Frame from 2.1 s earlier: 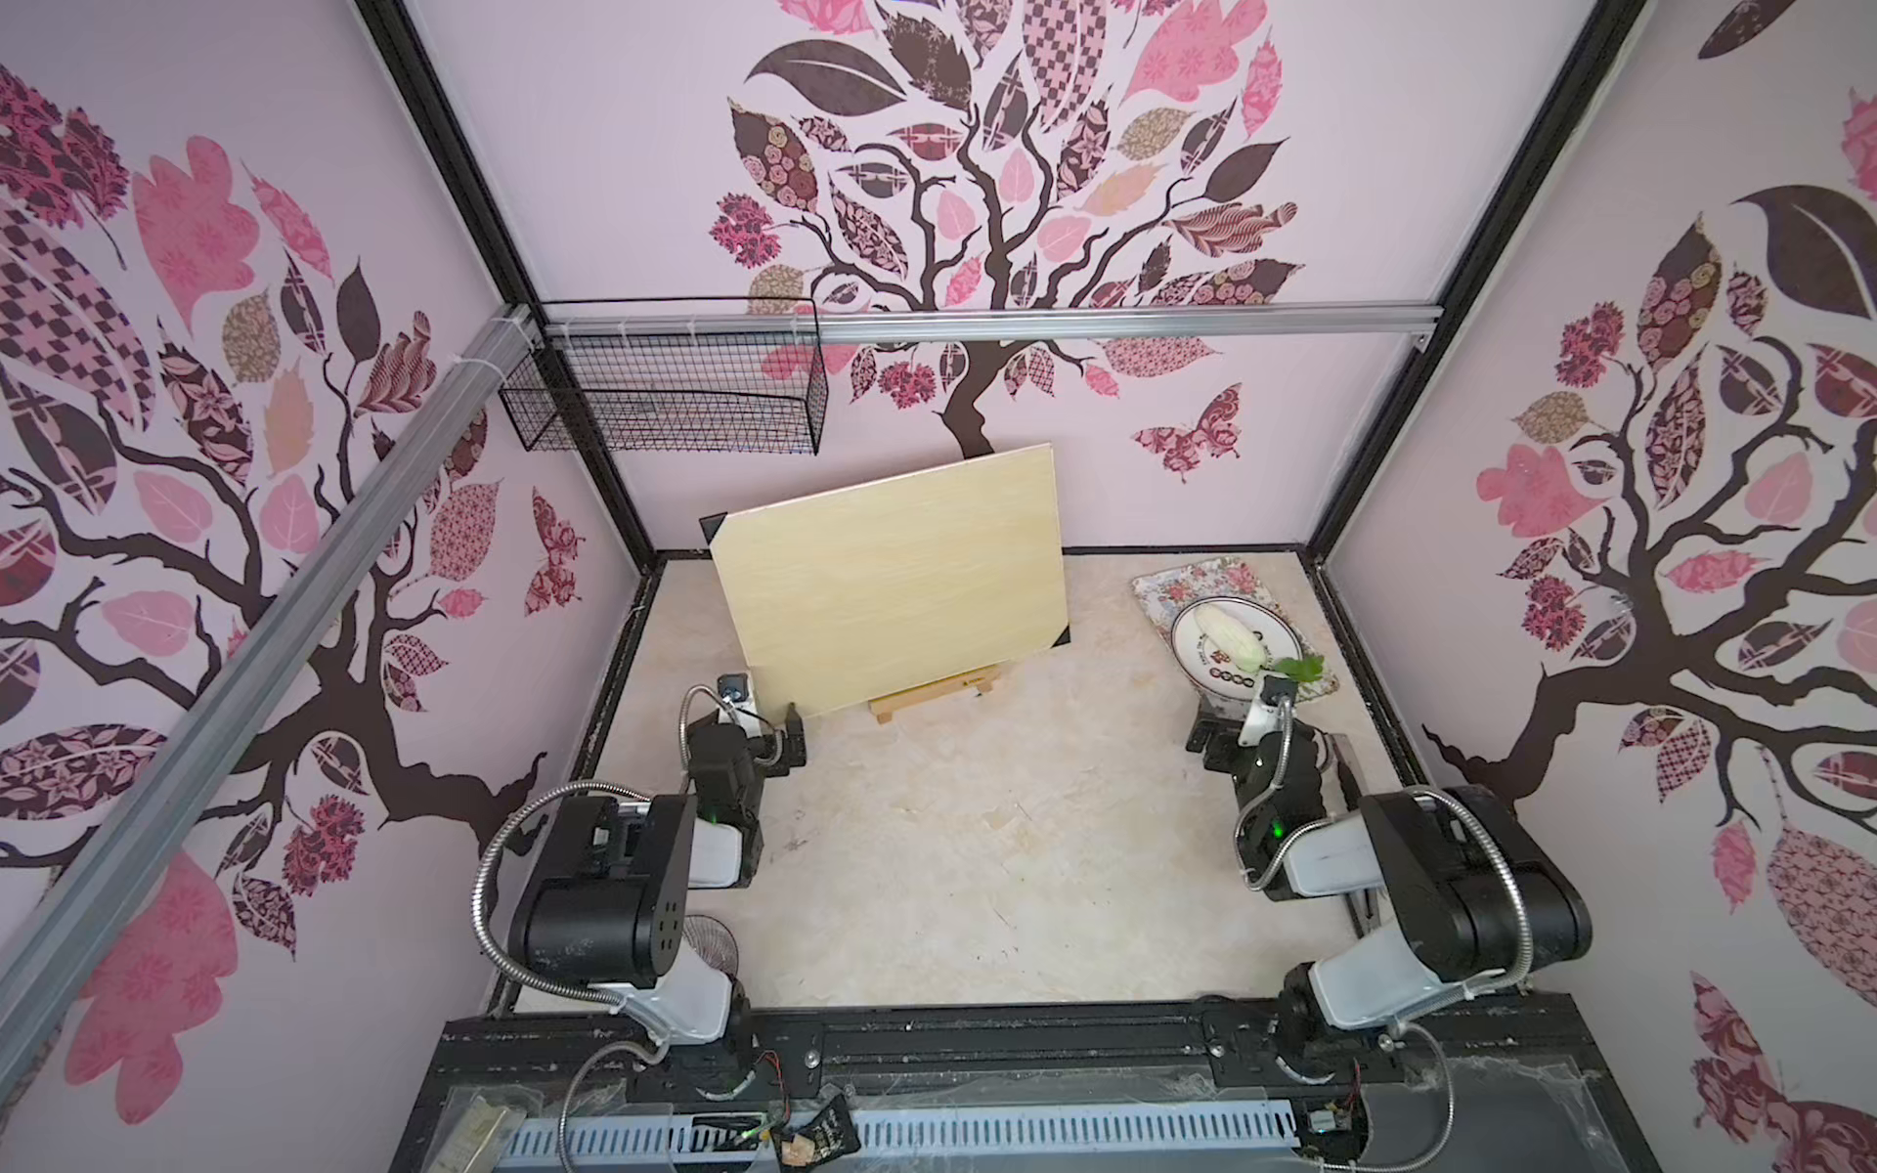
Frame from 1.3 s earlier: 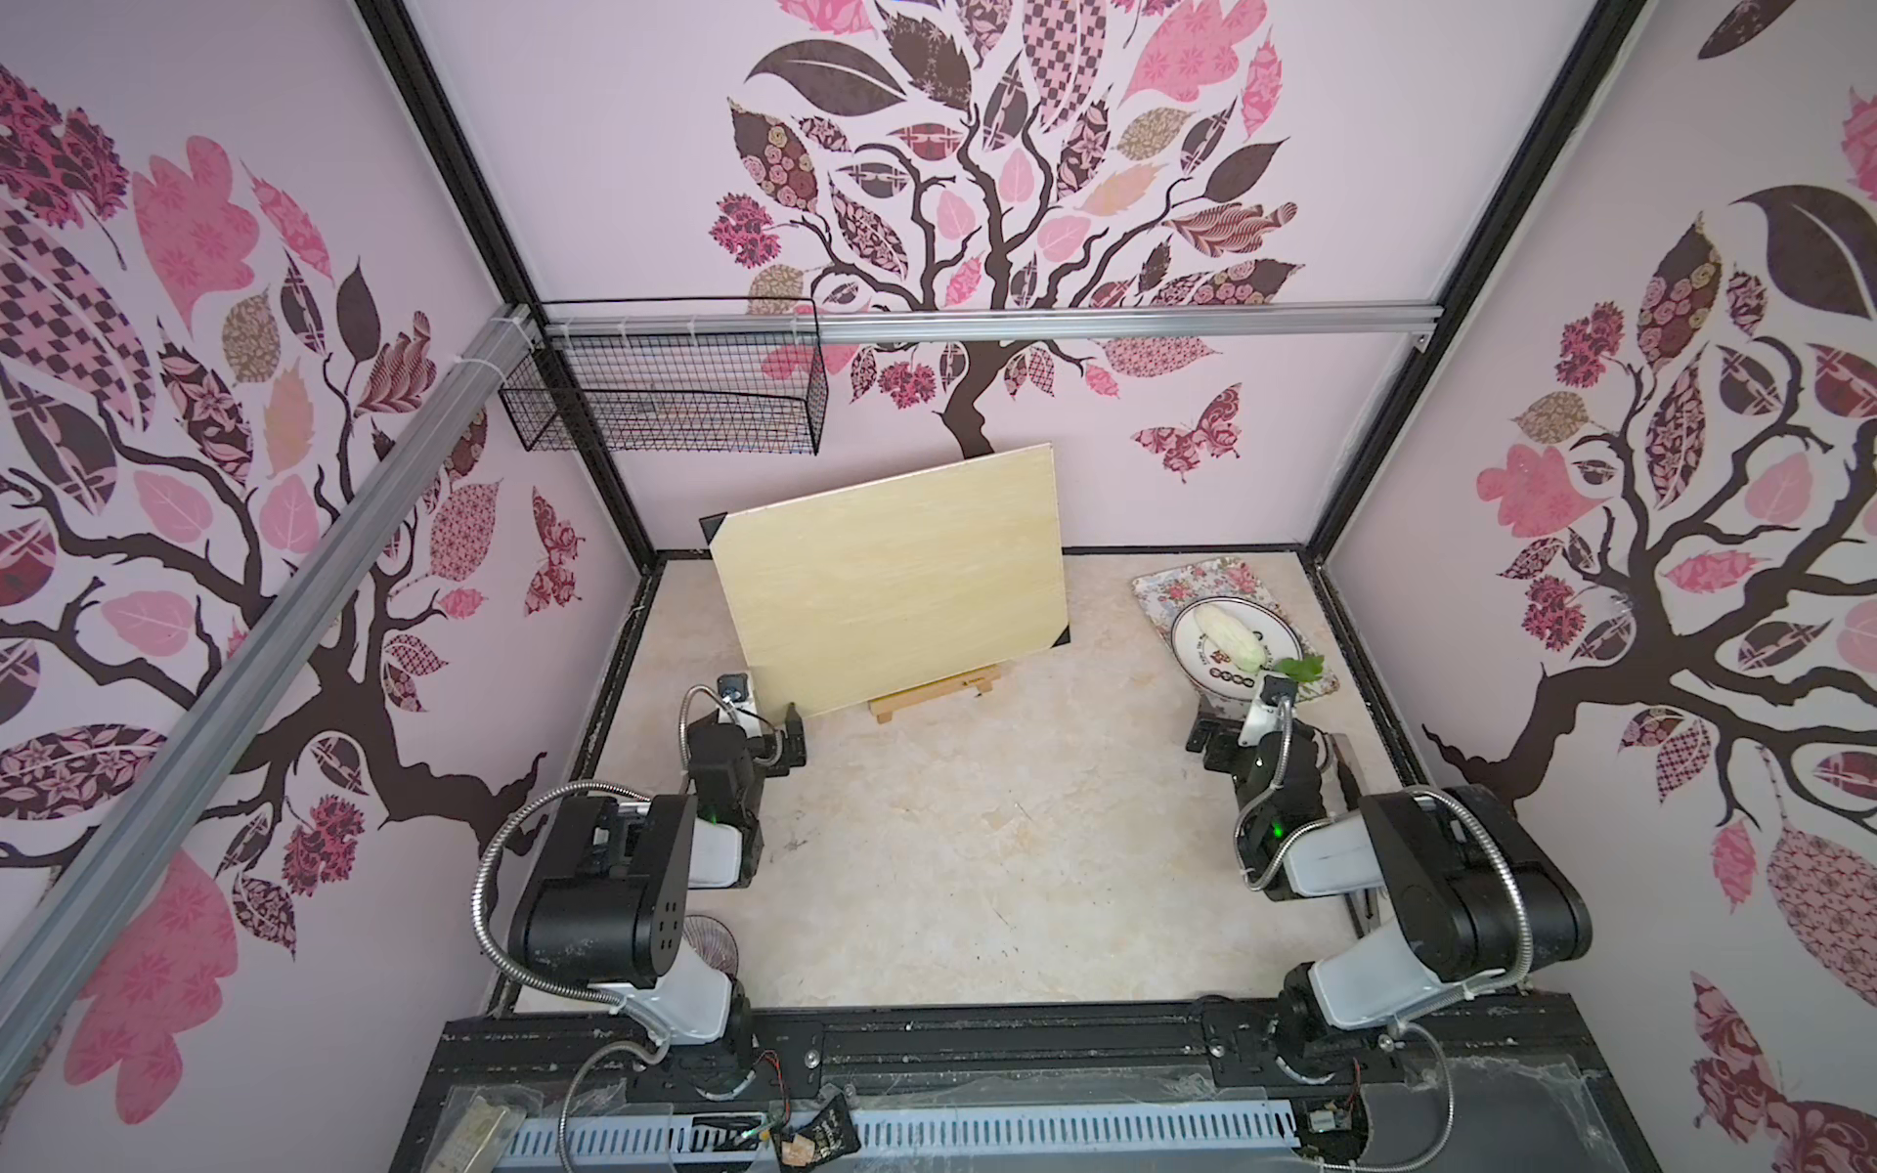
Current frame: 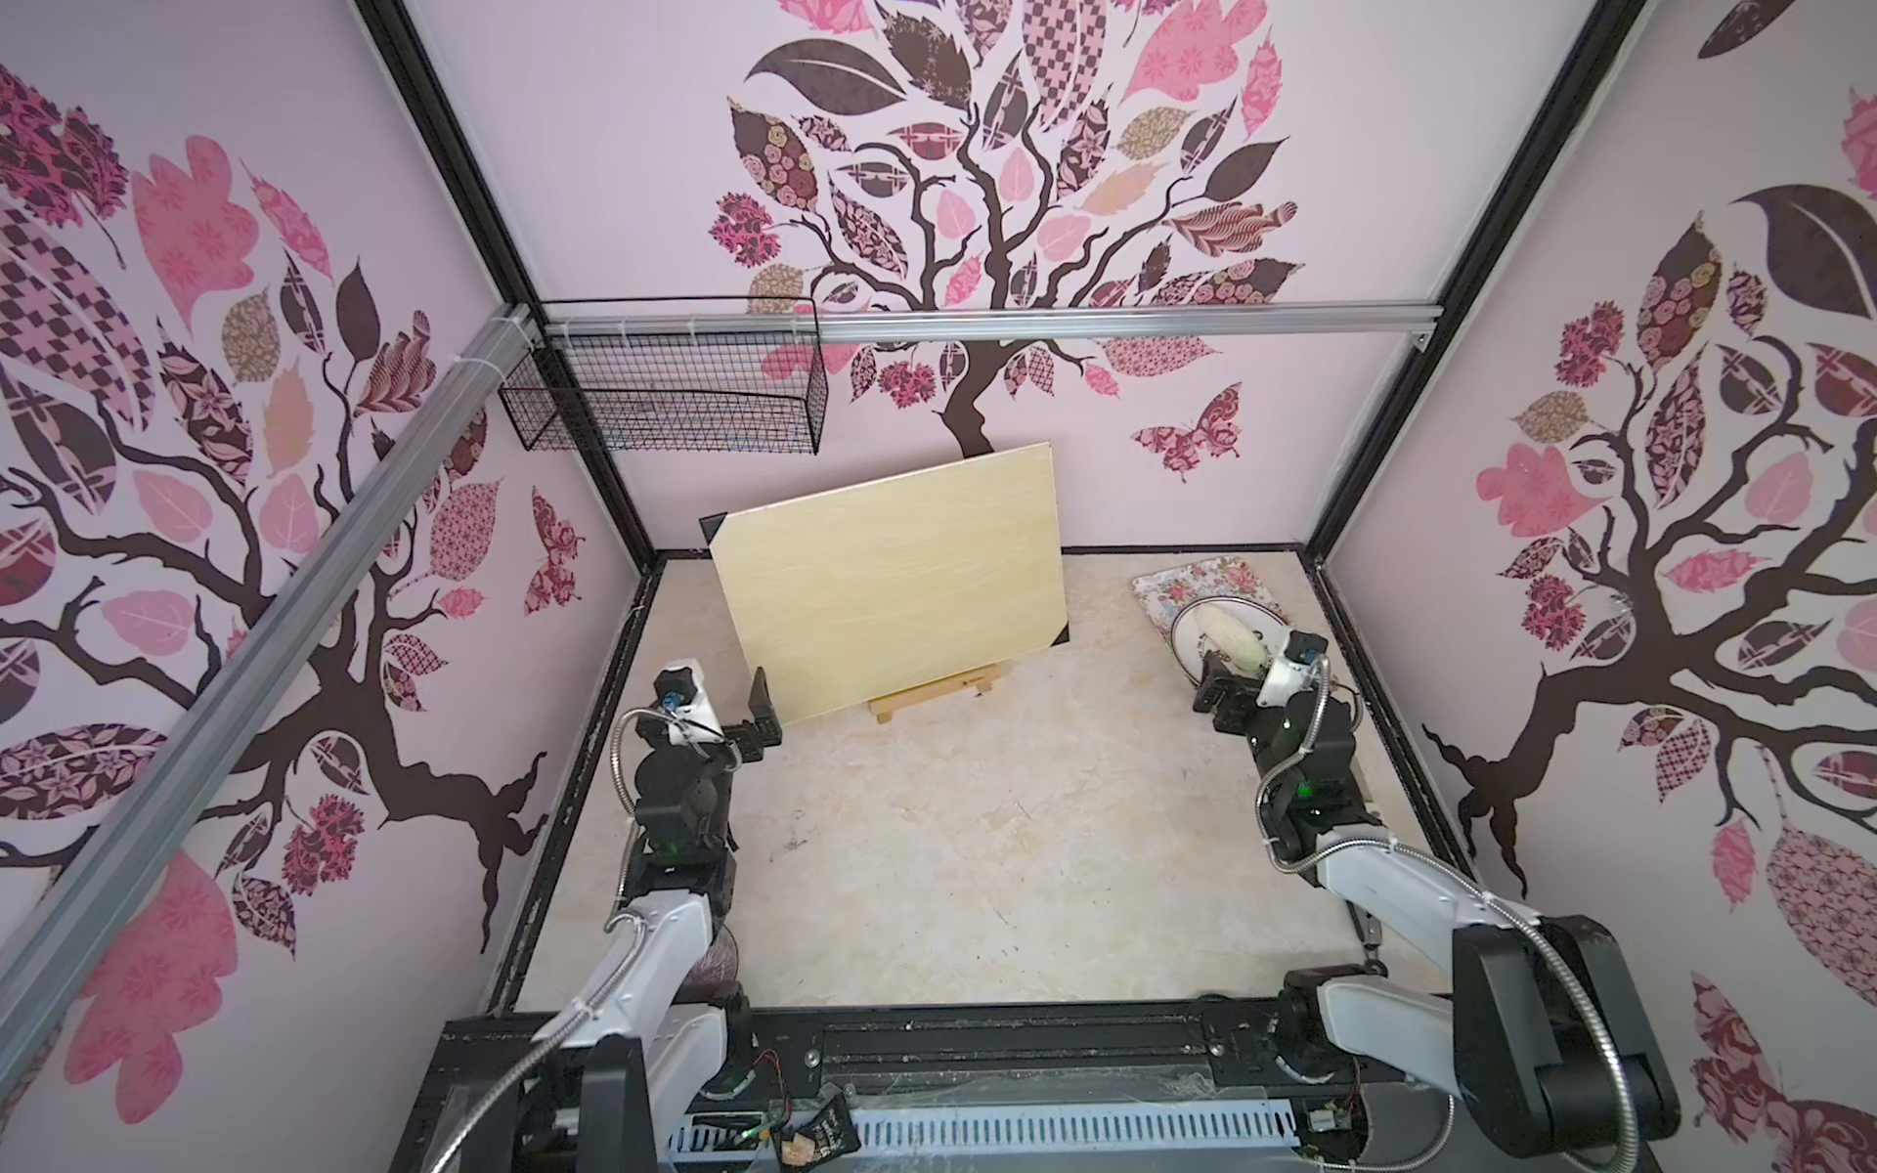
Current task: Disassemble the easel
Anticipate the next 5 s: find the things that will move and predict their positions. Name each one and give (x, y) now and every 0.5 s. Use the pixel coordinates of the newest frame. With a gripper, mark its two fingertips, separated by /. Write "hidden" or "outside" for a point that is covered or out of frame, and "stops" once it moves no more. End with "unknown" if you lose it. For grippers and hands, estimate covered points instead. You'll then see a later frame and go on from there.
light wooden board with black corners: (897, 584) (897, 584) (901, 586) (904, 588) (904, 590) (899, 593) (895, 595) (880, 591) (865, 586) (901, 565) (955, 578)
small wooden easel: (921, 628) (921, 628) (921, 630) (921, 632) (919, 635) (914, 640) (909, 645) (899, 652) stops
robot's left gripper: (682, 681)/(760, 671) (682, 653)/(743, 637) (721, 609)/(762, 605) (773, 610)/(796, 615) (801, 643)/(805, 644) (800, 649)/(803, 650) (793, 641)/(797, 642) (775, 619)/(779, 620) (756, 602)/(759, 601) (778, 597)/(780, 596) (853, 621)/(855, 619)
robot's right gripper: (1212, 654)/(1285, 664) (1128, 629)/(1187, 633) (1096, 630)/(1151, 634) (1082, 620)/(1136, 623) (1072, 636)/(1124, 638) (1070, 645)/(1123, 647) (1079, 647)/(1135, 648) (1065, 651)/(1121, 651) (1077, 642)/(1135, 644) (1102, 661)/(1143, 682) (1108, 650)/(1126, 677)

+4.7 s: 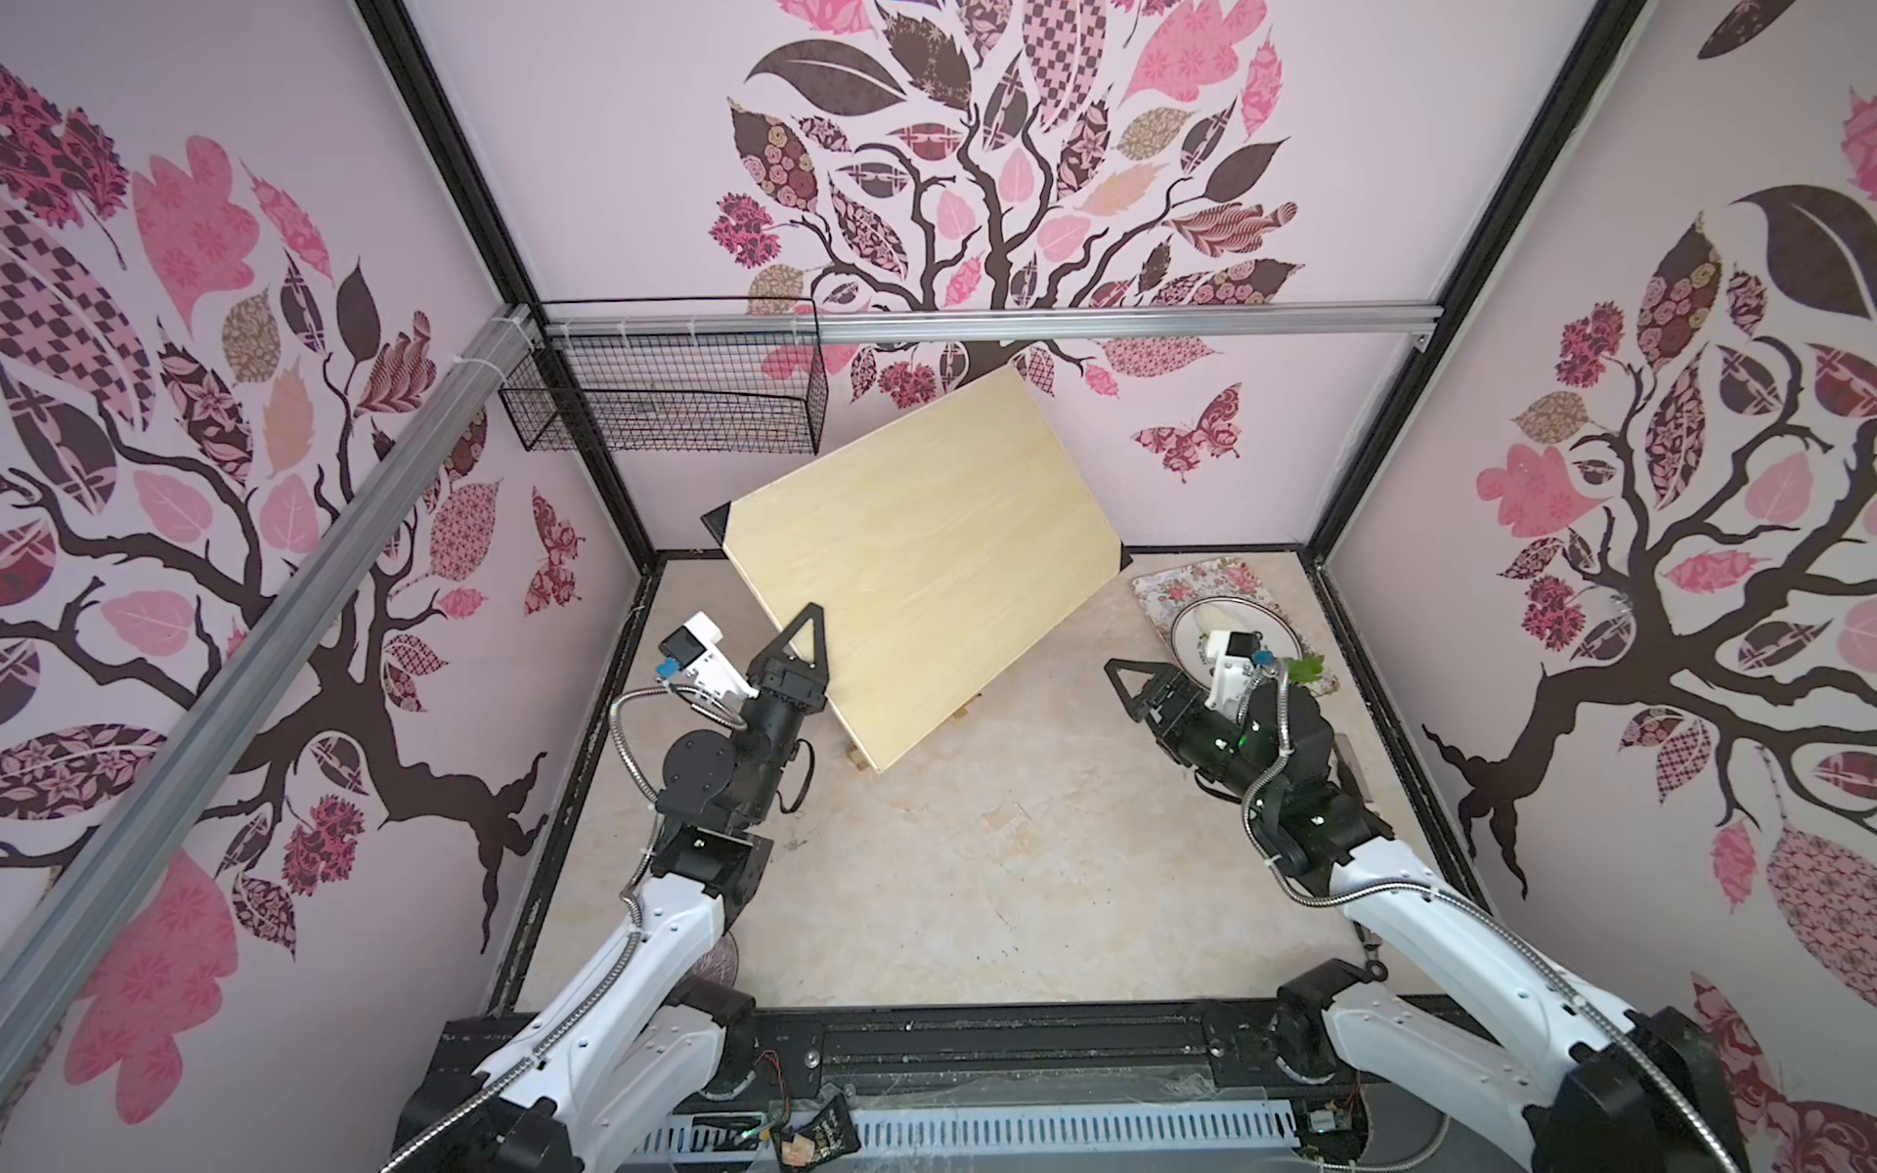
light wooden board with black corners: (927, 560) (974, 589) (987, 580) (997, 571) (995, 567) (1006, 584) (1027, 616) (1063, 655) (1049, 691) (1046, 738) (1054, 740)
robot's left gripper: (813, 608)/(816, 606) (869, 630)/(871, 628) (888, 636)/(889, 634) (874, 632)/(875, 630) (873, 642)/(872, 639) (898, 667)/(896, 650) (889, 722)/(899, 705) (830, 725)/(861, 708) (862, 751)/(895, 737) (880, 799)/(906, 784) (893, 812)/(911, 795)
robot's right gripper: (1107, 665)/(1137, 691) (1099, 644)/(1113, 673) (1088, 633)/(1093, 656) (1098, 612)/(1097, 621) (1101, 594)/(1100, 597) (1110, 606)/(1110, 610) (1131, 634)/(1132, 637) (1162, 655)/(1163, 658) (1154, 660)/(1156, 663) (1134, 687)/(1136, 689) (1147, 696)/(1149, 699)

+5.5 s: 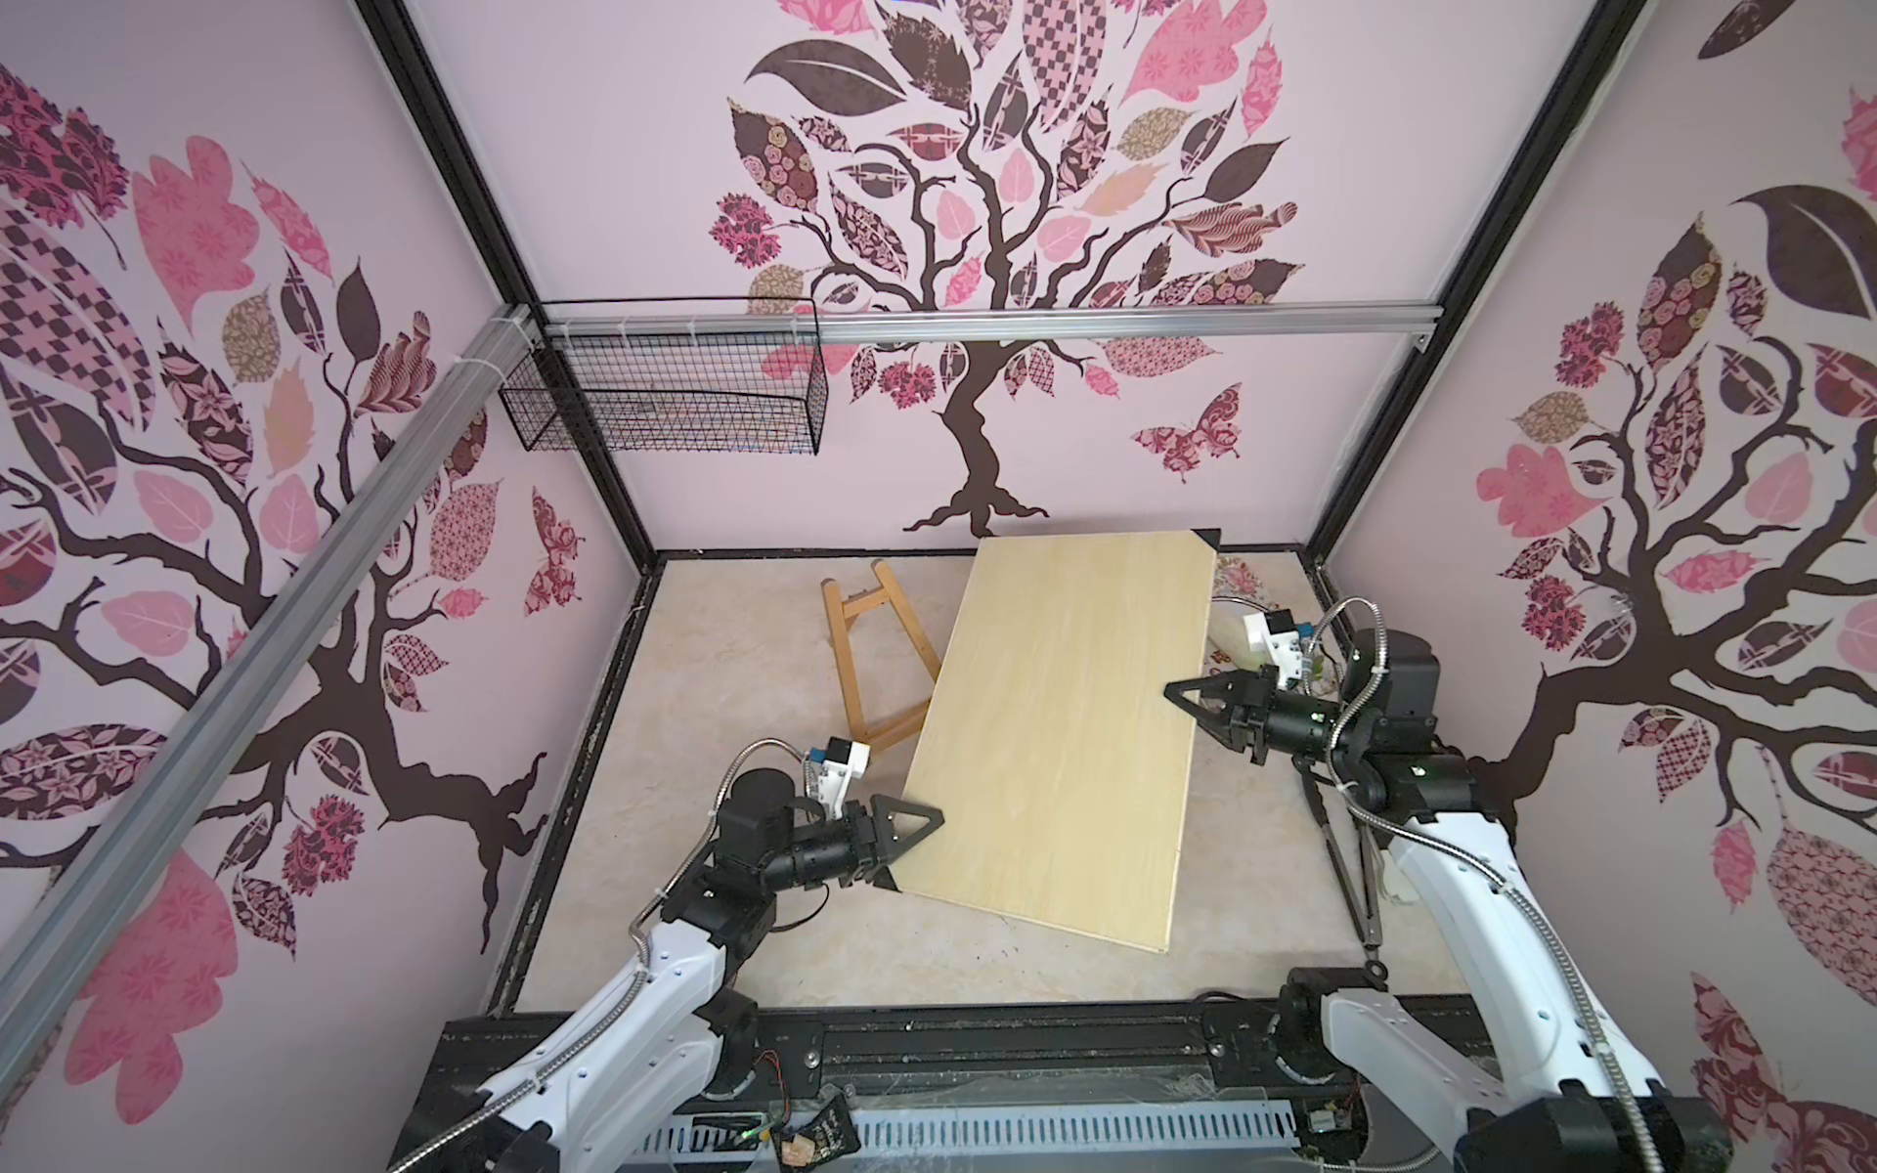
light wooden board with black corners: (1062, 730) (1062, 733) (1065, 734) (1079, 724) (1094, 714) (1105, 711) (1110, 721) (1099, 727) (1082, 729) (1068, 732) (1060, 732)
robot's left gripper: (928, 835)/(942, 820) (935, 812)/(939, 805) (939, 811)/(942, 805) (967, 804)/(970, 799) (990, 797)/(994, 791) (1009, 795)/(1014, 789) (1019, 816)/(1023, 809) (1009, 846)/(1021, 833) (1001, 856)/(1017, 841) (991, 858)/(1011, 840) (984, 859)/(1007, 841)
robot's right gripper: (1168, 690)/(1169, 693) (1170, 678)/(1171, 681) (1159, 696)/(1165, 709) (1160, 690)/(1166, 700) (1171, 677)/(1177, 686) (1179, 666)/(1186, 674) (1185, 679)/(1193, 686) (1159, 677)/(1167, 681) (1147, 674)/(1152, 678) (1134, 675)/(1138, 678) (1123, 673)/(1128, 676)

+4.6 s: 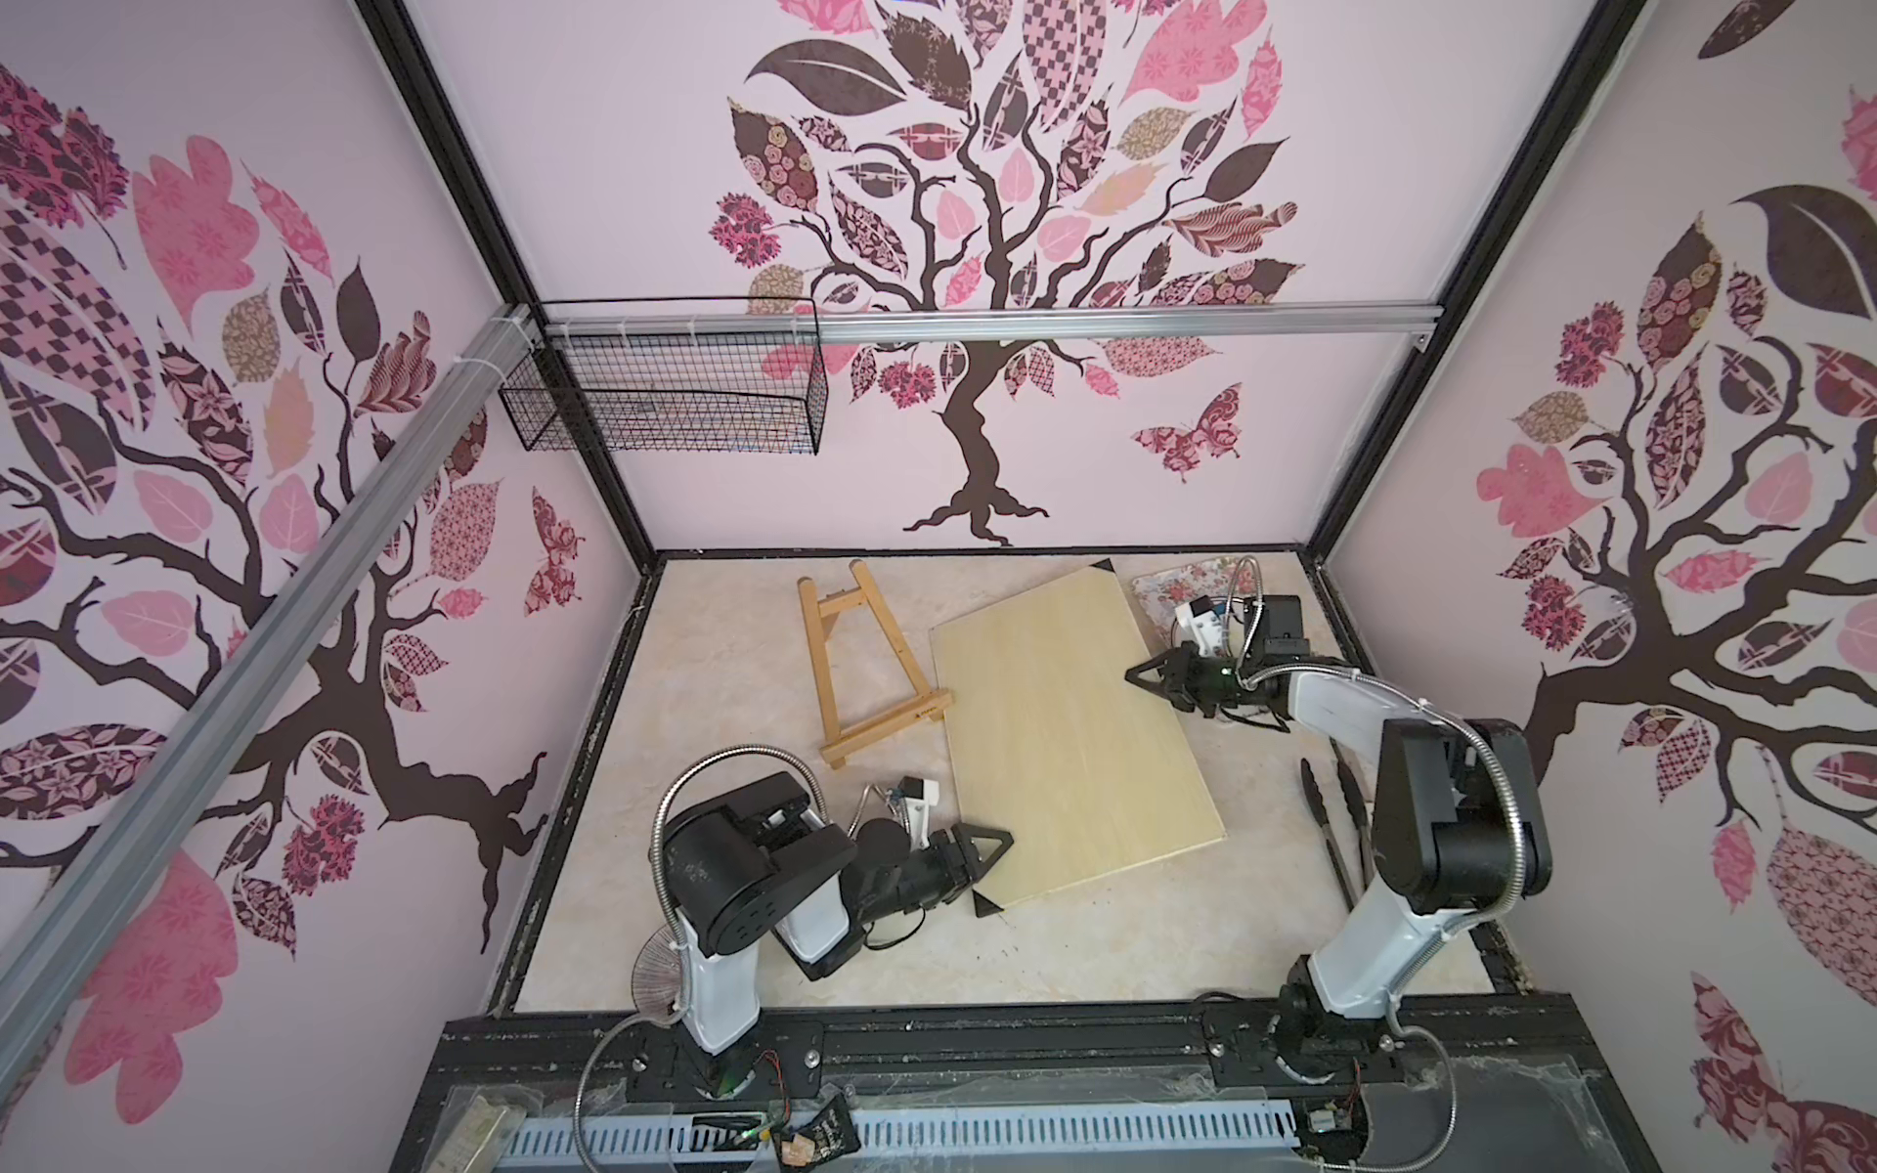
robot's left gripper: (988, 859)/(1007, 841) (984, 859)/(1007, 841) (965, 853)/(1001, 837) (904, 863)/(958, 856) (862, 789)/(924, 789) (774, 712)/(829, 697) (790, 678)/(841, 671) (818, 663)/(844, 663) (820, 655)/(829, 656) (814, 663)/(823, 664) (861, 688)/(869, 690)
robot's right gripper: (1130, 676)/(1135, 679) (1123, 672)/(1128, 675) (1124, 676)/(1131, 679) (1132, 694)/(1149, 699) (1152, 711)/(1183, 718) (1102, 710)/(1137, 710) (1082, 716)/(1117, 716) (1061, 718)/(1097, 716) (1060, 711)/(1096, 708) (1036, 686)/(1073, 679) (945, 656)/(984, 632)

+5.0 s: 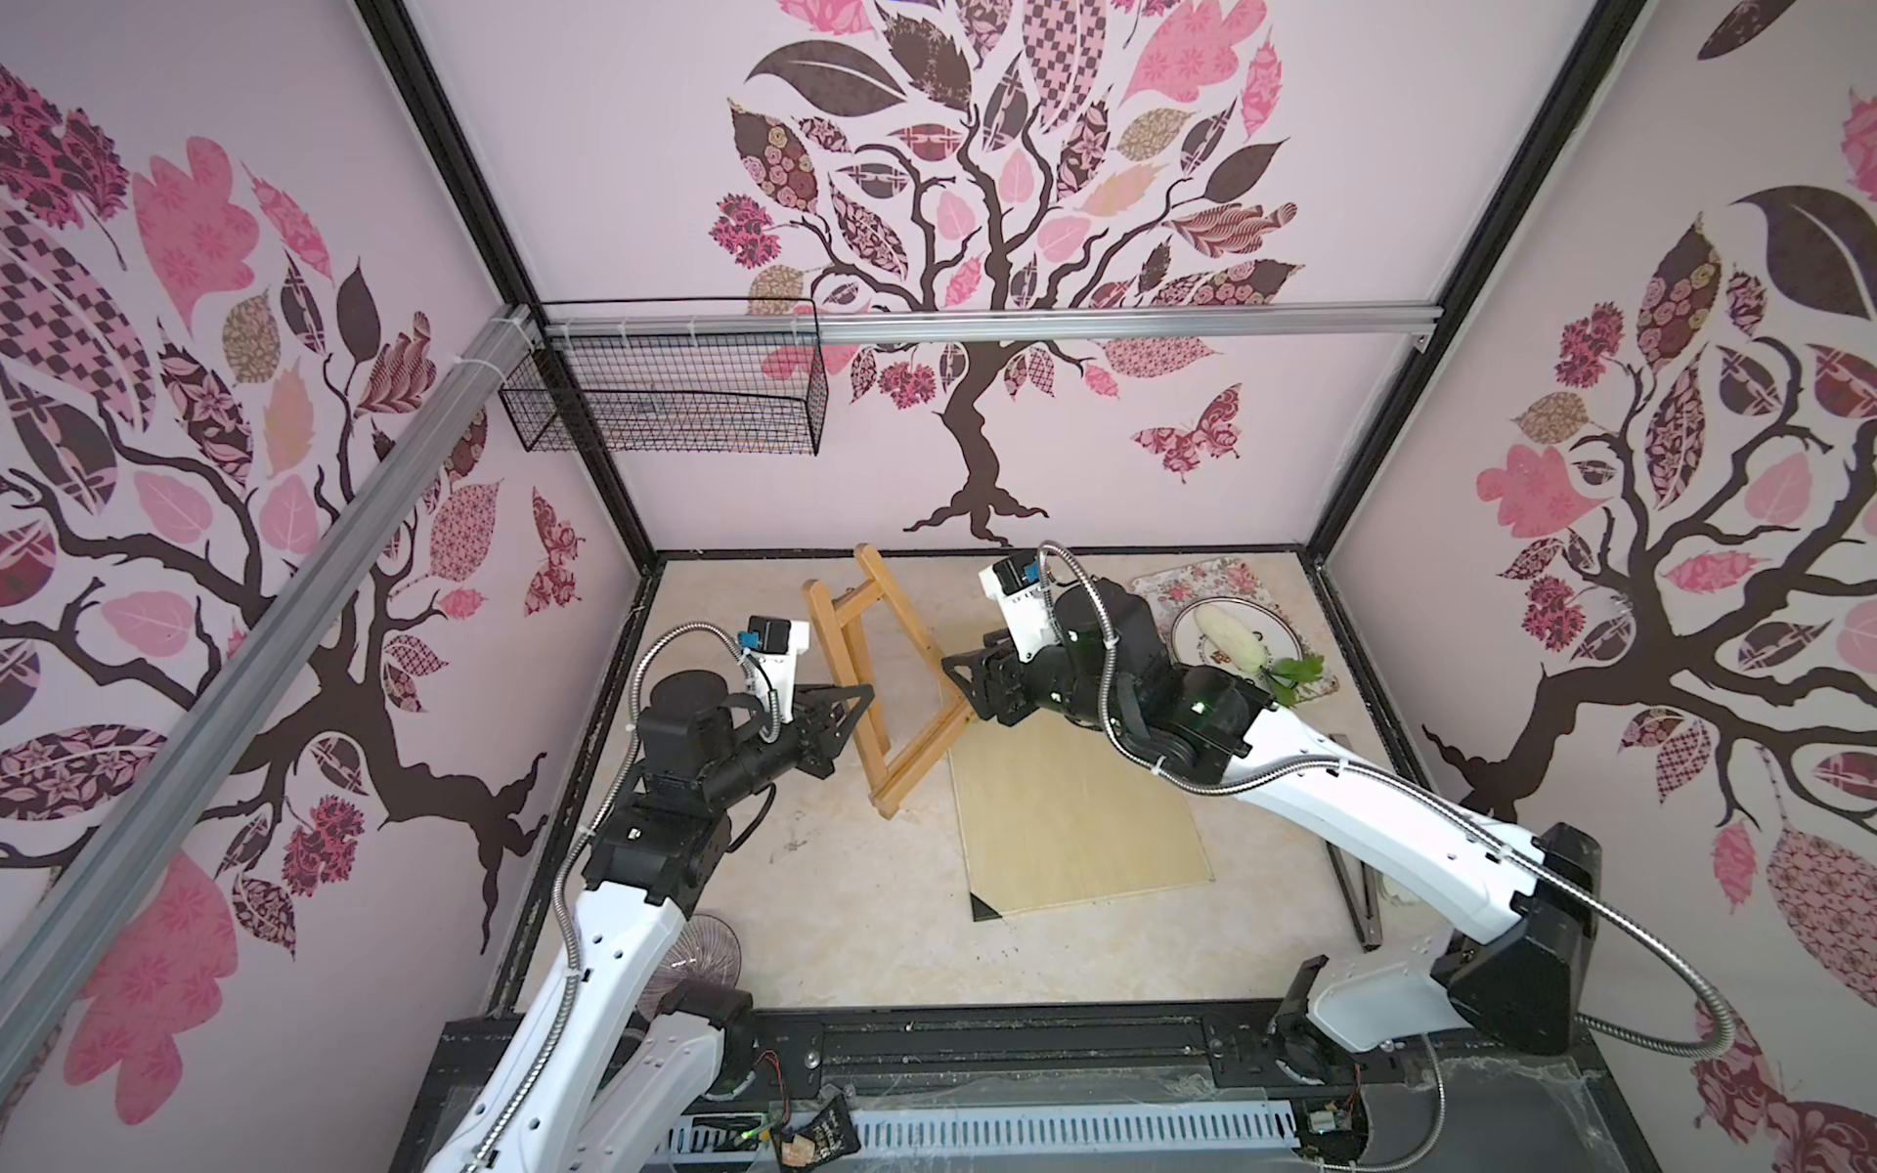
small wooden easel: (886, 677) (907, 684) (916, 706) (931, 695) (935, 685) (933, 679) (931, 672) (930, 666) (930, 657) (927, 648) (926, 666)
robot's left gripper: (861, 688)/(869, 690) (873, 694)/(881, 695) (882, 702)/(889, 705) (857, 690)/(900, 715) (872, 664)/(909, 690) (899, 654)/(919, 673) (911, 659)/(920, 668) (871, 658)/(915, 689) (851, 652)/(908, 692) (883, 652)/(911, 679) (904, 694)/(916, 704)
robot's right gripper: (945, 656)/(984, 632) (916, 657)/(953, 631) (925, 664)/(935, 654) (942, 653)/(953, 643) (939, 643)/(951, 632) (942, 634)/(954, 624) (944, 633)/(956, 623) (941, 620)/(954, 610) (941, 611)/(953, 600) (935, 594)/(948, 584) (940, 628)/(953, 620)

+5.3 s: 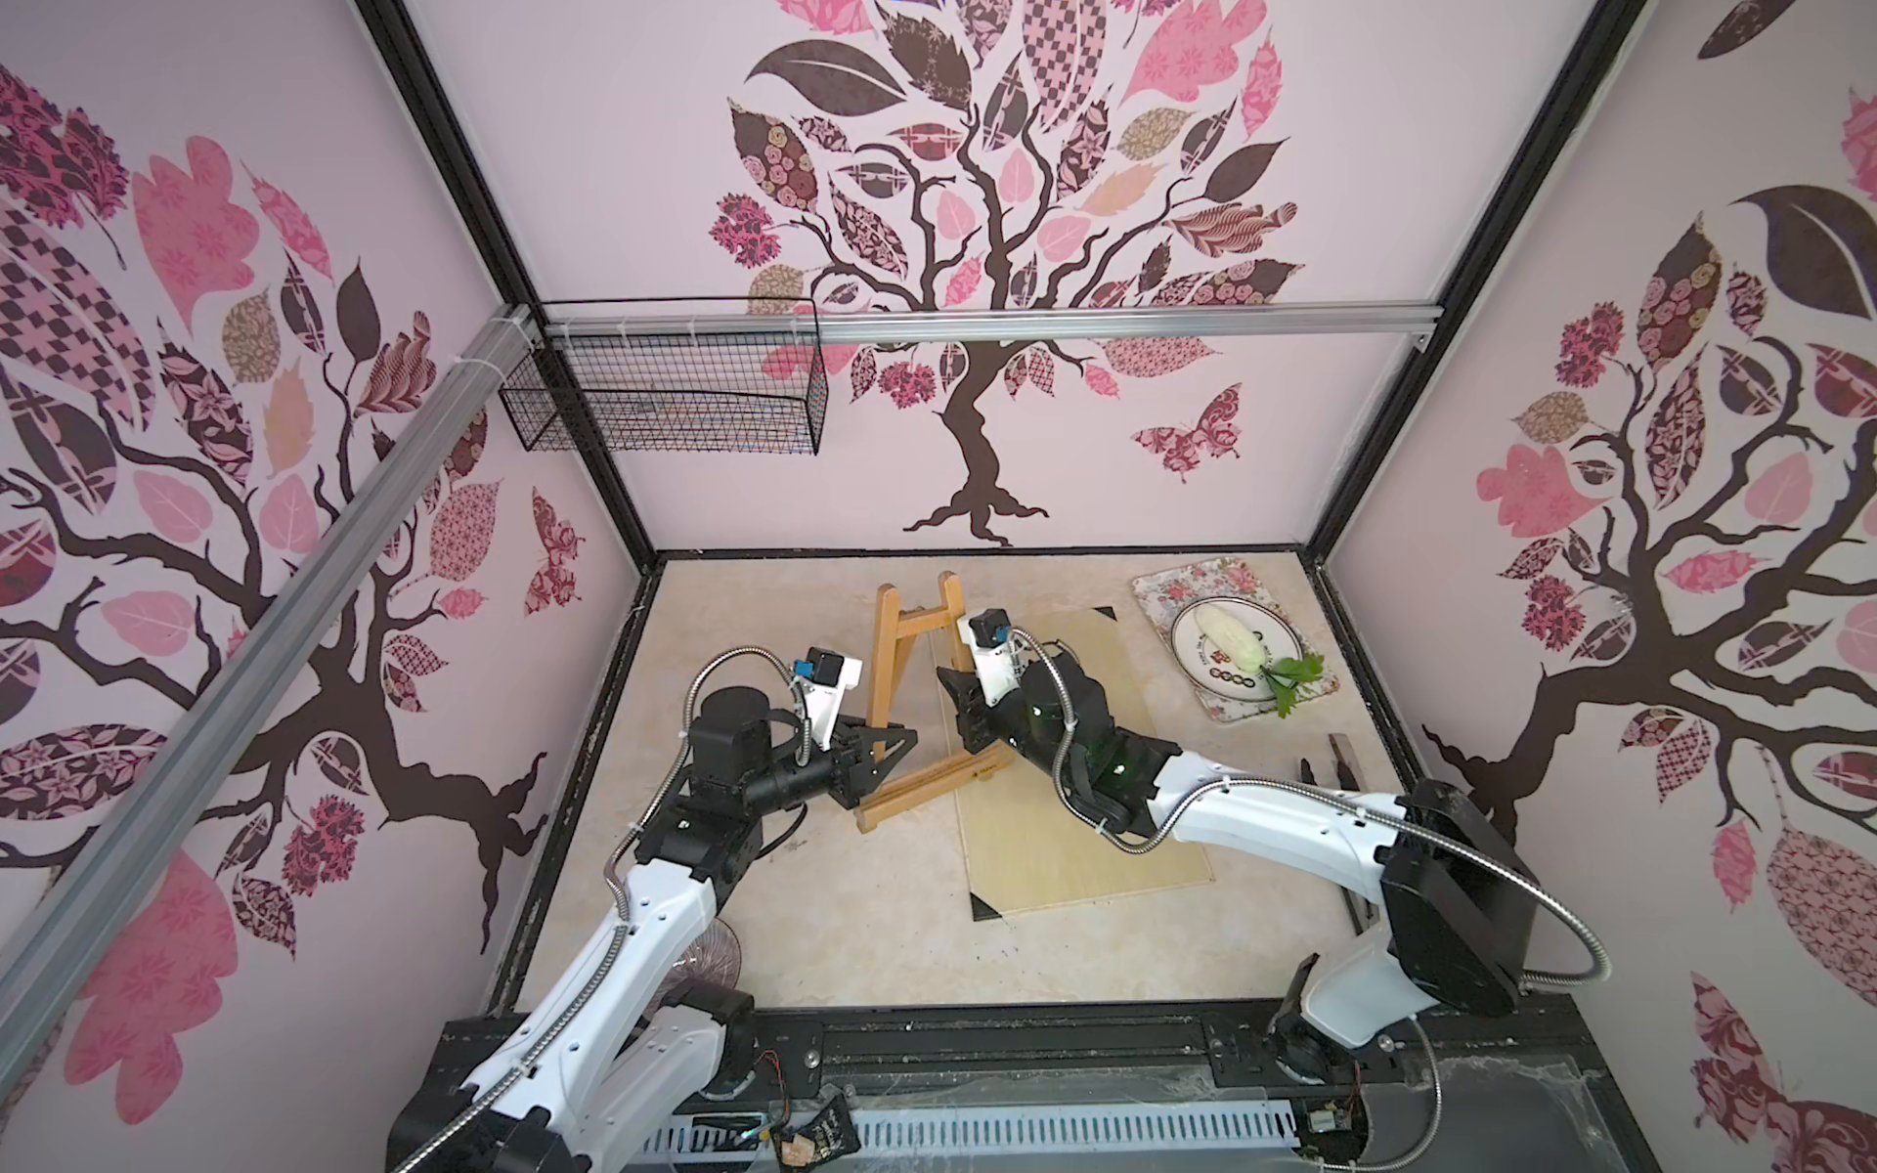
small wooden easel: (930, 701) (920, 729) (922, 737) (924, 739) (907, 756) (890, 780) (886, 787) (858, 787) (833, 786) stops
robot's left gripper: (904, 729)/(915, 736) (868, 745)/(907, 760) (859, 673)/(908, 689) (893, 667)/(910, 670) (862, 674)/(878, 673) (872, 709)/(885, 705) (866, 715)/(878, 708) (852, 712)/(864, 706) (835, 727)/(850, 719) (809, 710)/(832, 704) (768, 679)/(804, 677)
robot's right gripper: (936, 665)/(948, 657) (926, 690)/(937, 682) (927, 687)/(937, 677) (931, 690)/(941, 680) (915, 684)/(957, 650) (979, 696)/(1021, 680) (974, 731)/(1015, 717) (972, 730)/(1014, 717) (974, 721)/(1016, 708) (978, 721)/(1021, 708) (1036, 686)/(1104, 666)

